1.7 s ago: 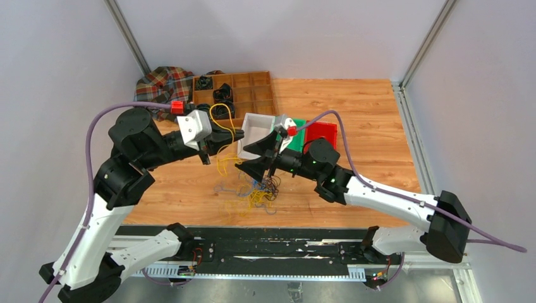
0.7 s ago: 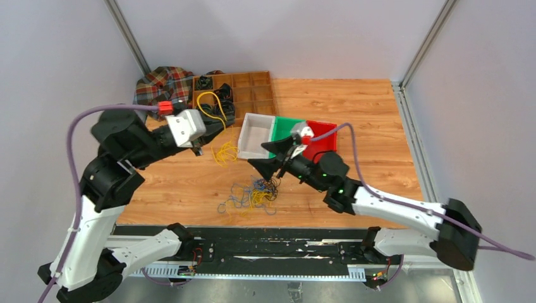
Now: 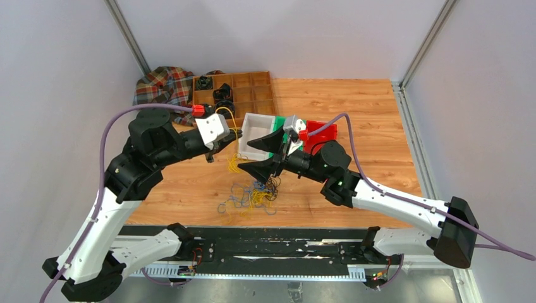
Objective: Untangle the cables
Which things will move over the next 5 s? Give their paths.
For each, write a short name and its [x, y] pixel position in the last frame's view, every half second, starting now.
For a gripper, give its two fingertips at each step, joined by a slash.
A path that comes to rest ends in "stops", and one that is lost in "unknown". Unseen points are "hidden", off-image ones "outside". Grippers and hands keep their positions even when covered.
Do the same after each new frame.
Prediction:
yellow cable: [232, 146] [230, 136] [230, 128] [244, 129] [281, 127] [320, 105] [317, 120] [315, 133] [313, 143] [314, 146] [316, 148]
robot's left gripper: [242, 133]/[243, 133] [235, 127]/[235, 127] [233, 127]/[233, 127] [228, 132]/[229, 132] [230, 133]/[236, 145] [227, 132]/[240, 162] [226, 134]/[238, 164] [224, 135]/[237, 164] stops
robot's right gripper: [238, 164]/[246, 143] [230, 165]/[238, 143] [226, 145]/[227, 143] [293, 117]/[293, 116] [320, 110]/[320, 110] [327, 110]/[328, 110] [334, 109]/[335, 109] [336, 108]/[336, 108] [325, 123]/[326, 123] [321, 133]/[322, 133] [317, 135]/[327, 137]

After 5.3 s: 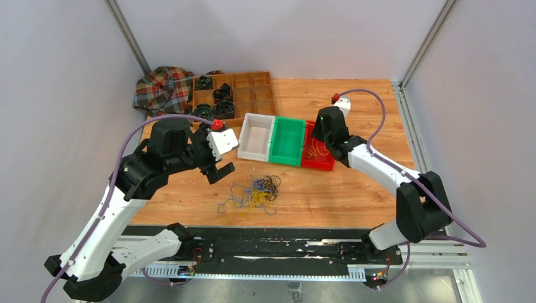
robot's left gripper: [223, 137]/[235, 166] [222, 137]/[235, 166] [221, 144]/[232, 173] [219, 150]/[229, 179] [222, 155]/[231, 182] [222, 152]/[233, 175] stops
robot's right gripper: [316, 128]/[326, 130] [321, 140]/[322, 140] [314, 134]/[321, 135] [319, 135]/[327, 136] [310, 139]/[316, 139] [303, 129]/[318, 130] [301, 127]/[318, 128] [302, 127]/[321, 127] [308, 129]/[323, 130] [314, 141]/[327, 141] [316, 139]/[318, 139]

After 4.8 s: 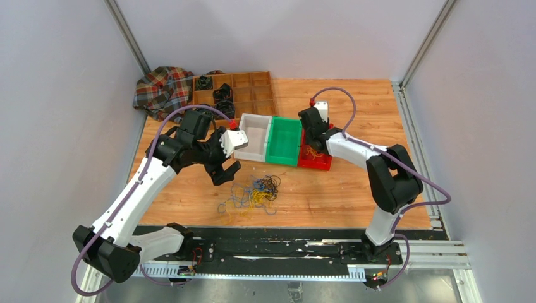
robot's left gripper: [225, 155]/[234, 178] [224, 155]/[234, 179] [224, 155]/[234, 179] [224, 155]/[233, 179] [224, 155]/[233, 178] [224, 155]/[233, 179] [225, 154]/[234, 178] [223, 158]/[232, 182] [220, 165]/[228, 190] stops
robot's right gripper: [313, 138]/[321, 138] [316, 140]/[319, 140] [311, 128]/[319, 128] [317, 135]/[318, 135] [318, 142]/[318, 142] [317, 146]/[319, 146] [313, 130]/[324, 130] [266, 166]/[275, 162] [259, 177]/[261, 176] [261, 172]/[268, 168] [268, 179]/[269, 179]

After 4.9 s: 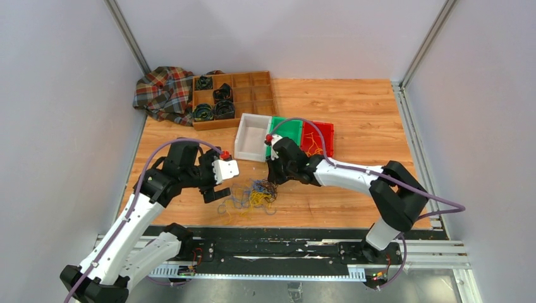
thin dark cable: [268, 187] [263, 174] [254, 172] [258, 167] [273, 155] [287, 143] [290, 136] [273, 136] [269, 134] [293, 115] [308, 102]
yellow cable: [258, 198] [255, 191] [250, 188] [250, 187] [252, 183] [254, 180] [256, 179] [257, 183] [257, 186] [252, 189] [249, 192]
tangle of blue and dark cables: [248, 196] [248, 190] [245, 187] [243, 187] [240, 188] [237, 189] [235, 190] [234, 190] [235, 188] [237, 187] [239, 186]
robot's left gripper: [221, 165]/[227, 191] [228, 156]/[236, 182] [239, 147]/[246, 167] [242, 160]/[244, 164] [223, 161]/[223, 162] [202, 168]/[202, 168] [211, 148]/[221, 172] [252, 150]/[258, 174] [266, 156]/[266, 158] [237, 164]/[237, 164] [215, 185]/[215, 185]
robot's right gripper: [268, 180]/[269, 179] [260, 162]/[260, 162] [248, 160]/[248, 159] [248, 156]/[248, 156] [289, 136]/[289, 136] [328, 115]/[328, 114] [313, 110]/[313, 109] [280, 111]/[280, 110] [274, 109]/[274, 108] [305, 102]/[305, 102] [343, 81]/[343, 81]

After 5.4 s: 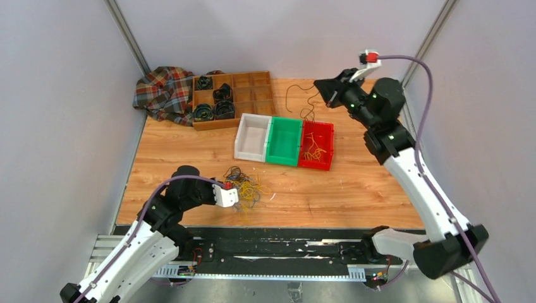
thin dark cable: [302, 102] [270, 111] [254, 127] [255, 135] stops
yellow cable: [249, 193] [242, 194] [239, 194] [239, 194] [238, 189] [238, 183] [242, 178] [246, 172] [247, 154] [212, 119] [174, 99]
tangle of blue and dark cables: [239, 186] [235, 188] [232, 189] [231, 189] [228, 190] [225, 190] [231, 190] [238, 191] [241, 190] stops
robot's left gripper: [220, 183]/[220, 184] [225, 177]/[225, 177] [225, 176]/[226, 176] [227, 173]/[227, 174] [229, 166]/[230, 166] [230, 148]/[231, 148] [234, 146]/[234, 146] [233, 142]/[233, 142] [226, 117]/[226, 118] [173, 51]/[174, 51] outside
robot's right gripper: [315, 82]/[315, 82] [263, 89]/[263, 89] [254, 109]/[254, 109] [250, 120]/[263, 113] [261, 128]/[275, 119] [241, 162]/[251, 144] [233, 158]/[242, 145] [239, 159]/[247, 150] [245, 171]/[255, 162] [253, 179]/[263, 172] [254, 180]/[265, 173]

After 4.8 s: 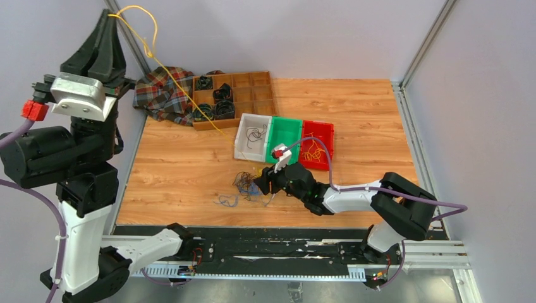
yellow cable: [186, 94] [166, 118] [213, 160] [220, 184] [223, 184] [226, 183] [228, 183] [228, 183] [227, 180] [224, 171] [222, 162]
tangle of blue and dark cables: [244, 189] [244, 185] [245, 190] [250, 190] [252, 187] [256, 188] [259, 189] stops
robot's left gripper: [112, 8]/[113, 8] [90, 17]/[91, 17] [184, 94]/[185, 94] [161, 139]/[162, 139] [174, 154]/[188, 173] [203, 158]/[210, 177] [209, 161]/[217, 176] [210, 169]/[219, 181] [213, 176]/[213, 176] [220, 150]/[220, 150] [221, 148]/[221, 148]
robot's right gripper: [254, 180]/[264, 173] [256, 180]/[267, 172] [241, 173]/[252, 163] [241, 187]/[246, 182] [259, 177]/[260, 177] [265, 179]/[265, 178] [264, 175]/[272, 172] [266, 170]/[273, 166] [259, 163]/[265, 160] [237, 169]/[245, 164] [224, 172]/[232, 165]

